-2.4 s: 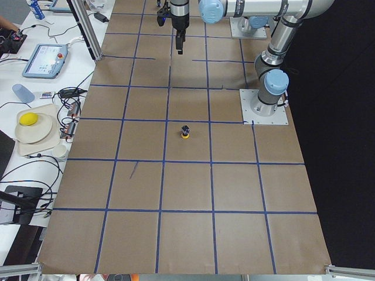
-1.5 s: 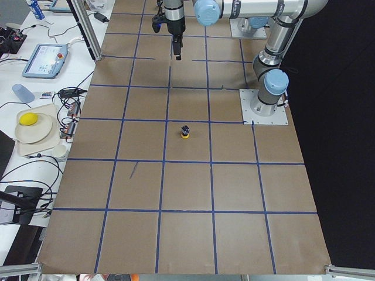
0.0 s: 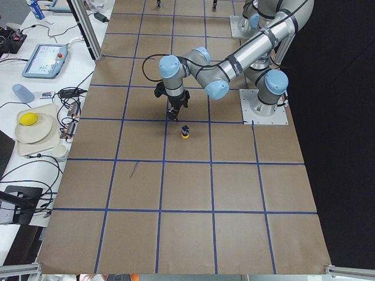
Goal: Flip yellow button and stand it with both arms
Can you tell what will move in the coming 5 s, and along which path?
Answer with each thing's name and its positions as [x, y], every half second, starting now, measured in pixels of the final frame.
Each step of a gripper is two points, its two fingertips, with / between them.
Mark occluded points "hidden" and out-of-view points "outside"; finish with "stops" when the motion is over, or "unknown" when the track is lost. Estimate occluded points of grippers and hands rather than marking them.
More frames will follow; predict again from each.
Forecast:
yellow button with black body: [185, 132] [185, 132] [185, 132] [184, 129] [182, 125] [180, 120] [180, 94] [180, 61] [179, 27] hidden hidden
robot's left gripper: [177, 122]/[186, 109] [177, 127]/[189, 116] [180, 134]/[192, 124] [182, 135]/[194, 125] [184, 134]/[191, 129] [181, 127]/[186, 125] [181, 102]/[186, 98] [183, 69]/[187, 64] [181, 35]/[184, 29] [183, 11]/[185, 5] [186, 4]/outside

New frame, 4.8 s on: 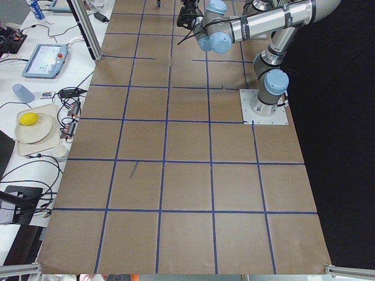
robot's left gripper: [184, 4]/outside [188, 4]/outside [191, 1]/outside outside outside outside outside outside outside [190, 3]/outside [187, 5]/outside

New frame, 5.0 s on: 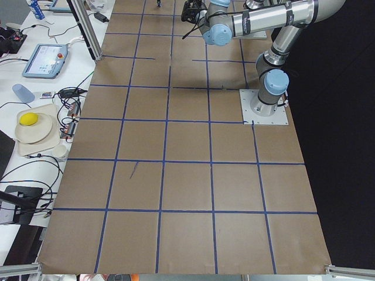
robot's left gripper: [187, 5]/outside [182, 12]/outside [172, 13]/outside [173, 19]/outside [180, 40]/[182, 21] [176, 54]/[180, 39] [174, 53]/[175, 41] [172, 48]/[173, 35] [171, 41]/[174, 29] [177, 39]/[179, 27] [178, 39]/[179, 27]
robot's right gripper: outside outside outside outside outside outside [187, 1]/outside outside outside outside outside

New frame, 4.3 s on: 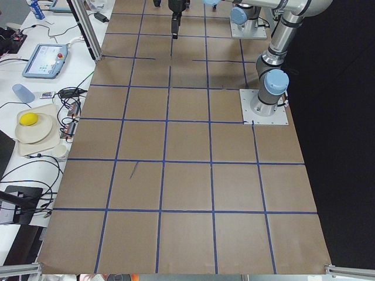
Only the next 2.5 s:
robot's left gripper: [175, 40]/[177, 28] [178, 40]/[179, 27] [177, 39]/[179, 27] [177, 41]/[179, 28] [181, 46]/[182, 34] [182, 48]/[183, 36]

